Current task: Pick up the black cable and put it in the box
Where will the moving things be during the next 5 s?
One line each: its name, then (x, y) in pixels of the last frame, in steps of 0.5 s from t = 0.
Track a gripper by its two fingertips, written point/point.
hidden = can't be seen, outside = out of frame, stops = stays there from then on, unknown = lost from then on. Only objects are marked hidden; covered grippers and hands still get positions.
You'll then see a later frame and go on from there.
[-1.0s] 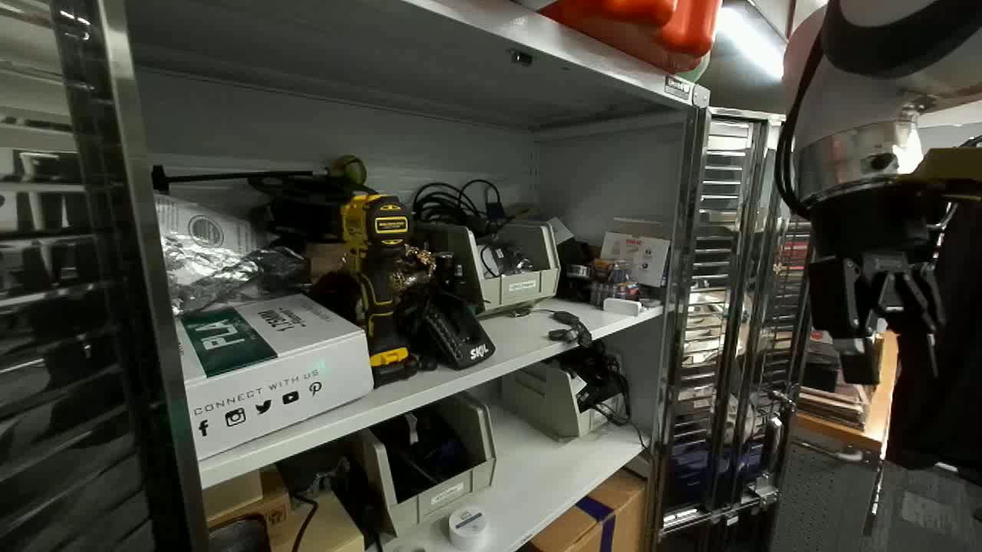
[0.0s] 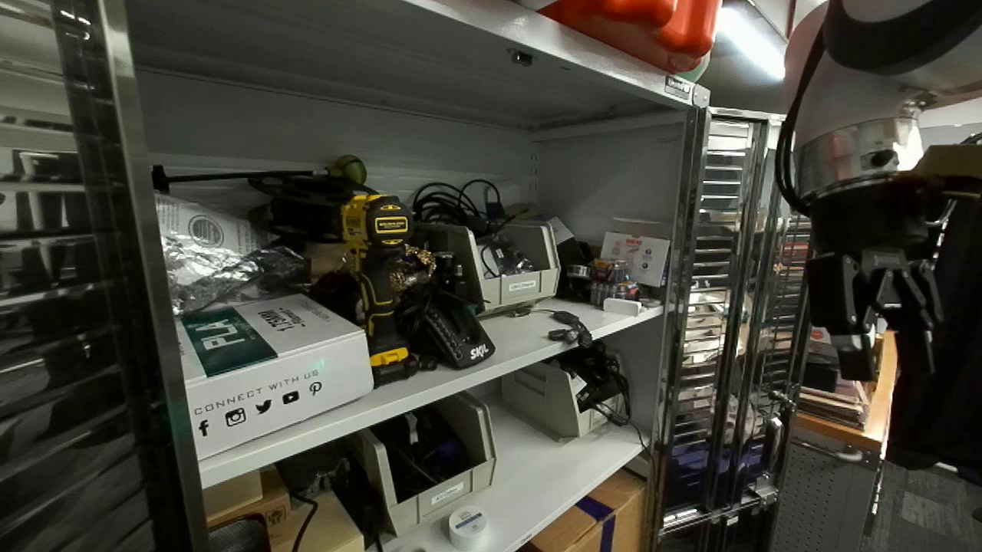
black cable: (565, 325) (565, 325) (565, 325) (565, 325) (565, 325) (565, 326) (566, 326) (575, 323) (590, 317) (597, 305) (573, 279)
gripper: (915, 375)/(861, 382) (863, 396)/(807, 402) (729, 375)/(680, 378) (647, 320)/(605, 322) (612, 310)/(572, 310) (584, 315)/(546, 315) (567, 315)/(545, 319) (567, 312)/(555, 317) (596, 312)/(583, 317) (593, 288)/(580, 289) (579, 241)/(565, 239)

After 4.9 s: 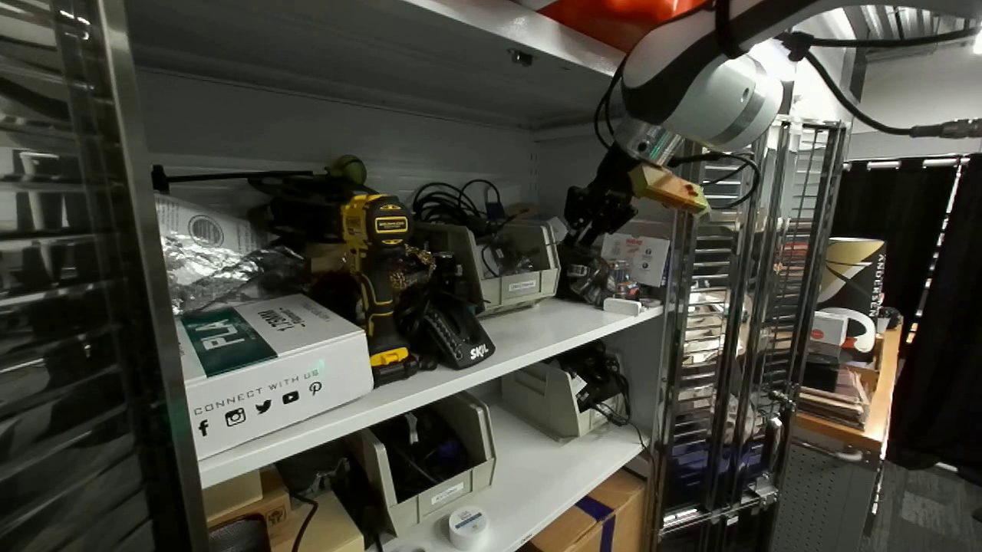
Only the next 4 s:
black cable: (582, 276) (549, 288) (513, 264) (502, 252) stops
gripper: (582, 250)/(568, 248) (563, 254)/(550, 252) (530, 240)/(517, 235) (529, 224)/(516, 217) (511, 234)/(498, 227) (499, 228)/(482, 220) (523, 226)/(486, 214) (558, 242)/(518, 230) (650, 271)/(605, 262)

